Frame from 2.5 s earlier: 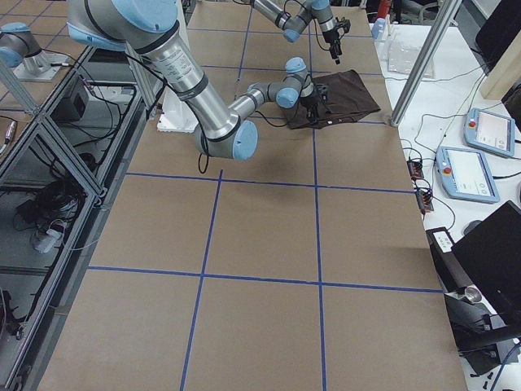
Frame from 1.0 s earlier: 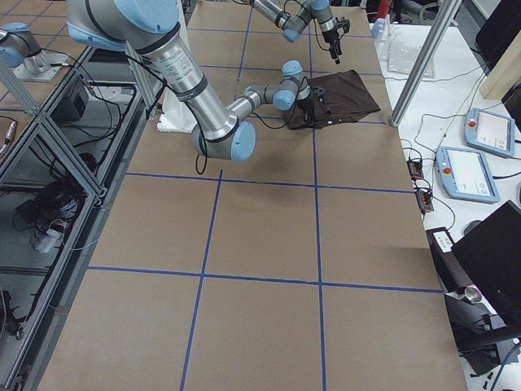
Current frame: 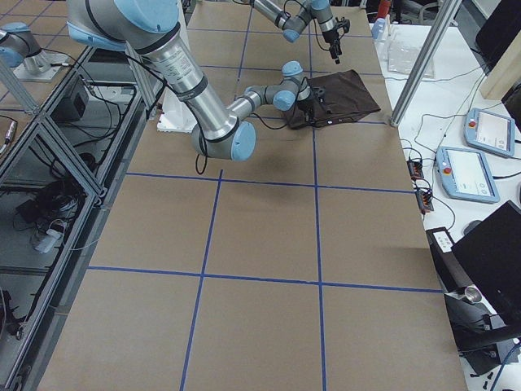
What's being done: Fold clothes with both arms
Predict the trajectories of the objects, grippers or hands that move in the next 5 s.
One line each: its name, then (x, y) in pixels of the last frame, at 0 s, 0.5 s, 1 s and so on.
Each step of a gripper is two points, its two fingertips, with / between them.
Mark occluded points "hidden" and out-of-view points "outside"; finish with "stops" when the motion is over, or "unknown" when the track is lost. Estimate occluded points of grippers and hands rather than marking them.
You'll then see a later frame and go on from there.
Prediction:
dark brown shirt: (331, 99) (328, 105) (314, 114) (304, 121) stops
robot's right gripper: (314, 124)/(314, 124) (306, 128)/(306, 128) (282, 137)/(282, 137) (274, 137)/(273, 143) (292, 113)/(292, 128) (301, 124)/(301, 134) (301, 128)/(301, 136) (301, 132)/(301, 133) (301, 133)/(301, 133) (295, 130)/(295, 134) (291, 127)/(291, 136)

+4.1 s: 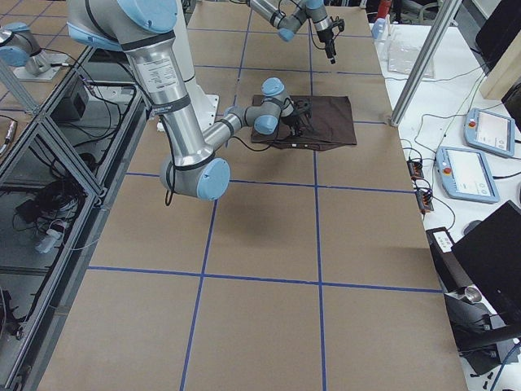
robot's left gripper: (334, 57)/(333, 64) (333, 57)/(332, 65) (333, 58)/(332, 65) (333, 58)/(332, 65) (333, 58)/(332, 65) (333, 58)/(332, 65) (333, 58)/(332, 65) (333, 57)/(332, 65) (333, 58)/(332, 65) (315, 68)/(314, 73) (278, 82)/(280, 85)
robot's right gripper: (301, 134)/(301, 134) (293, 128)/(293, 135) (291, 127)/(291, 135) (293, 129)/(293, 134) (295, 129)/(295, 136) (294, 130)/(294, 136) (296, 133)/(296, 133) (299, 138)/(299, 138) (294, 132)/(294, 138) (283, 119)/(283, 136) (276, 117)/(272, 135)

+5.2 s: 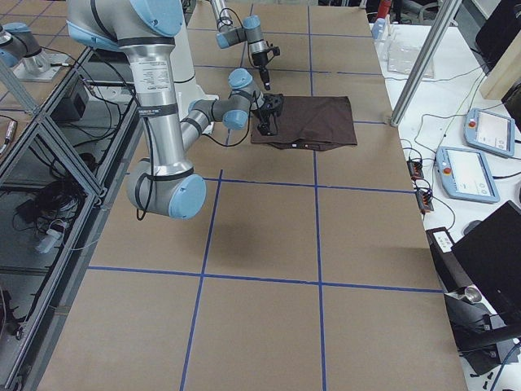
robot's left gripper: (268, 89)/(269, 91) (259, 94)/(261, 96) (257, 96)/(258, 97) stops
robot's right gripper: (275, 117)/(271, 134) (275, 116)/(271, 134) (276, 116)/(271, 133) (276, 116)/(272, 133) (276, 116)/(272, 133) (276, 117)/(271, 134) (271, 116)/(263, 129) (260, 118)/(251, 128) (258, 125)/(249, 134) (258, 129)/(250, 138) (259, 129)/(250, 138)

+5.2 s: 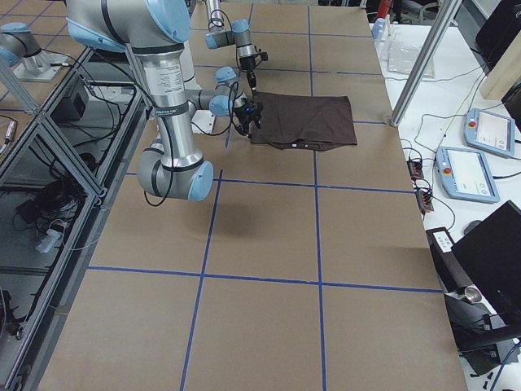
dark brown shirt: (304, 121) (304, 121) (304, 121) (304, 121) (304, 121) (304, 121) (299, 117) (271, 115) (270, 117) (274, 119) (277, 120)
robot's left gripper: (255, 96)/(255, 96) (255, 96)/(255, 96) (255, 96)/(255, 96) (254, 95)/(255, 96) (254, 95)/(255, 96) (254, 95)/(255, 95) (251, 85)/(251, 85) (238, 67)/(238, 67) (238, 66)/(238, 66) (261, 74)/(261, 74) (279, 81)/(279, 82)
robot's right gripper: (259, 129)/(251, 138) (261, 128)/(252, 138) (262, 129)/(253, 139) (262, 130)/(254, 139) (261, 132)/(256, 138) (261, 132)/(260, 133) (257, 117)/(256, 117) (231, 100)/(231, 101) (238, 102)/(238, 103) (261, 108)/(260, 109) (276, 119)/(276, 120)

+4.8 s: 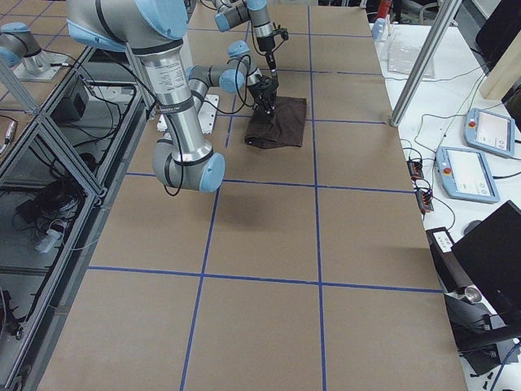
robot's left gripper: (274, 77)/(274, 78) (283, 87)/(283, 87) (288, 90)/(288, 90) (291, 93)/(291, 94) (291, 95)/(292, 96) (292, 96)/(292, 96) (292, 96)/(292, 96) (299, 85)/(299, 90) (300, 77)/(299, 84) stops
robot's right gripper: (273, 115)/(272, 116) (278, 124)/(278, 124) (280, 127)/(279, 127) (281, 131)/(281, 131) (284, 131)/(284, 132) (288, 132)/(288, 133) (290, 134)/(290, 134) (293, 125)/(287, 135) (287, 120)/(281, 133) (291, 133)/(288, 145) (314, 147)/(311, 158)

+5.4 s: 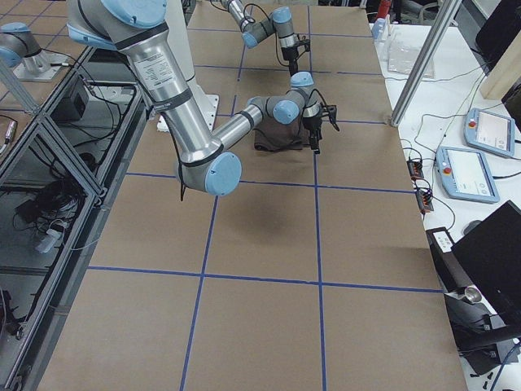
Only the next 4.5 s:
dark brown shirt: (282, 124) (282, 124) (282, 124) (282, 124) (282, 124) (282, 124) (278, 120) (275, 117) stops
robot's left gripper: (297, 79)/(295, 86) (276, 91)/(275, 95) (264, 100)/(264, 102) (263, 100)/(264, 102) (263, 100)/(264, 102) (264, 100)/(264, 100) (261, 92)/(261, 92) (260, 83)/(259, 86) (271, 53)/(268, 60) (291, 19)/(286, 28)
robot's right gripper: (319, 140)/(317, 153) (316, 130)/(315, 145) (316, 130)/(315, 145) (316, 130)/(314, 145) (315, 132)/(314, 146) (315, 133)/(314, 147) (315, 133)/(314, 147) (312, 131)/(311, 146) (307, 142)/(310, 158) (306, 177)/(315, 197)

